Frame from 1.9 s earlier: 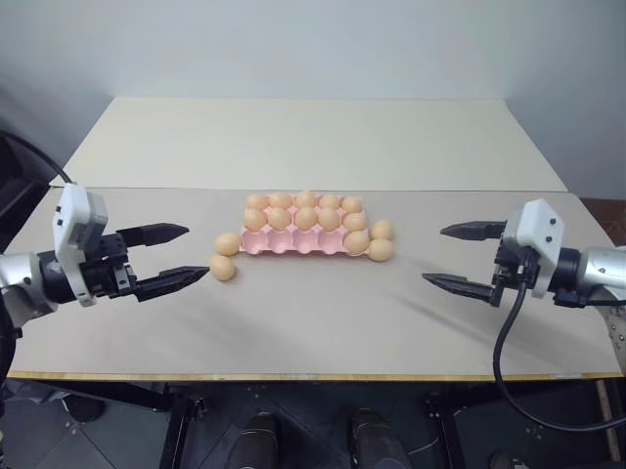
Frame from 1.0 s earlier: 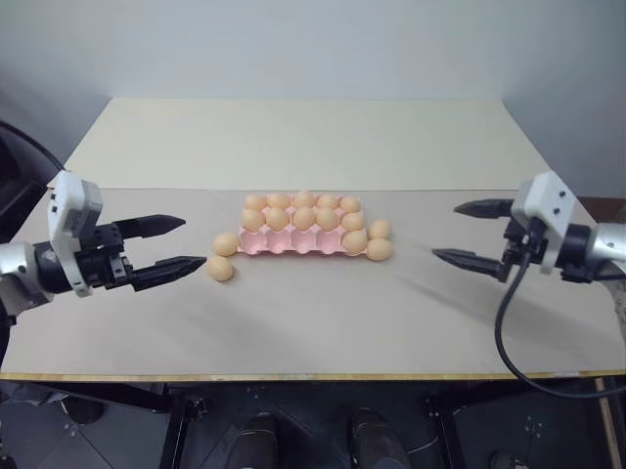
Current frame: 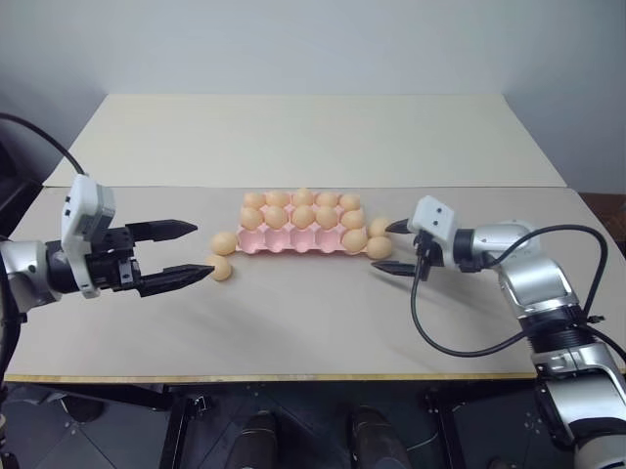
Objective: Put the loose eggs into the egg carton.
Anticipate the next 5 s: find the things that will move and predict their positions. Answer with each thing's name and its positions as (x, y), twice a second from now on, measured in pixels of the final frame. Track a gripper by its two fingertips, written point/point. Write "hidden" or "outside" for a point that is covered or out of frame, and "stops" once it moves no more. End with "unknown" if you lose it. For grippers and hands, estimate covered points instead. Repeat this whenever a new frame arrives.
brown egg: (379, 248) (379, 251) (383, 263) (340, 235) (323, 235) (325, 238) (325, 238) (325, 238) (322, 238) (315, 238) hidden
brown egg: (380, 229) (381, 229) (381, 230) hidden hidden (379, 230) (378, 230) (378, 230) (374, 230) (383, 207) (314, 217)
brown egg: (224, 243) (224, 243) (224, 243) (221, 244) (219, 244) (222, 244) (222, 244) (222, 244) (219, 245) stops
left gripper: (199, 228)/(215, 268) (198, 232)/(214, 272) (196, 231)/(213, 271) (194, 227)/(213, 268) (192, 229)/(211, 270) (185, 234)/(204, 273) (180, 234)/(199, 273) stops
right gripper: (384, 230)/(371, 264) (377, 236)/(364, 270) (376, 251)/(368, 273) (331, 221)/(323, 244) (317, 206)/(303, 240) (398, 217)/(378, 258) (429, 225)/(409, 266) (393, 214)/(379, 251) (376, 217)/(366, 243) (382, 194)/(373, 219) (316, 203)/(306, 230)

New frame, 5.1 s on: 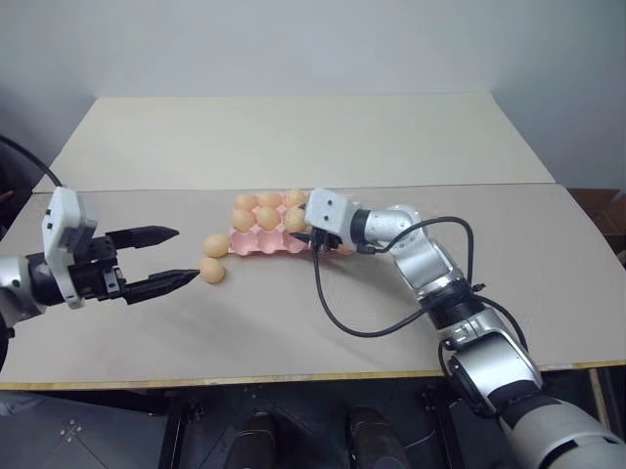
brown egg: (296, 221) (287, 238) (294, 238) (291, 239) (296, 239) (296, 239) (296, 239) (304, 239) (300, 238) (296, 239) (295, 239)
brown egg: (211, 271) (206, 272) (212, 270) (209, 271) (214, 270) (210, 268) (210, 265) (225, 225) (276, 229) (271, 239) (269, 239)
left gripper: (180, 233)/(201, 272) (177, 233)/(198, 273) (169, 230)/(191, 268) (156, 243)/(178, 278) (180, 247)/(211, 270) (199, 250)/(233, 264) (201, 260)/(226, 269) (219, 217)/(244, 235) (268, 218)/(289, 239) (230, 186)/(254, 219) (207, 201)/(233, 231)
right gripper: (298, 207)/(289, 234) (290, 206)/(277, 246) (354, 170)/(333, 213) (423, 244)/(409, 287) (416, 234)/(402, 278) (410, 230)/(397, 277) (410, 222)/(395, 268) (412, 216)/(394, 263) (411, 212)/(392, 259) (411, 211)/(392, 257) (410, 217)/(394, 263)

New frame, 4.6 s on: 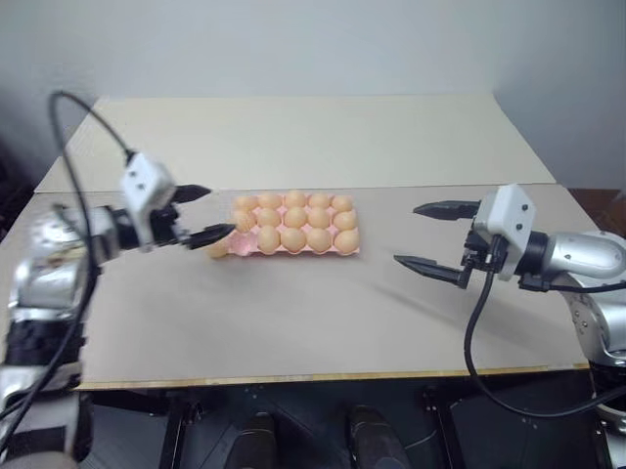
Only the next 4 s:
brown egg: (216, 246) (218, 245) (221, 244) (217, 245) (214, 243) (209, 239) (203, 234) (233, 238) (244, 240)
left gripper: (212, 191)/(237, 226) (206, 203)/(232, 232) (200, 216)/(228, 239) (208, 220)/(236, 239) (204, 227)/(231, 243) (198, 233)/(223, 246) (195, 227)/(218, 240) (222, 219)/(246, 242) (220, 210)/(246, 236)
right gripper: (412, 211)/(393, 257) (410, 218)/(394, 265) (408, 225)/(394, 272) stops

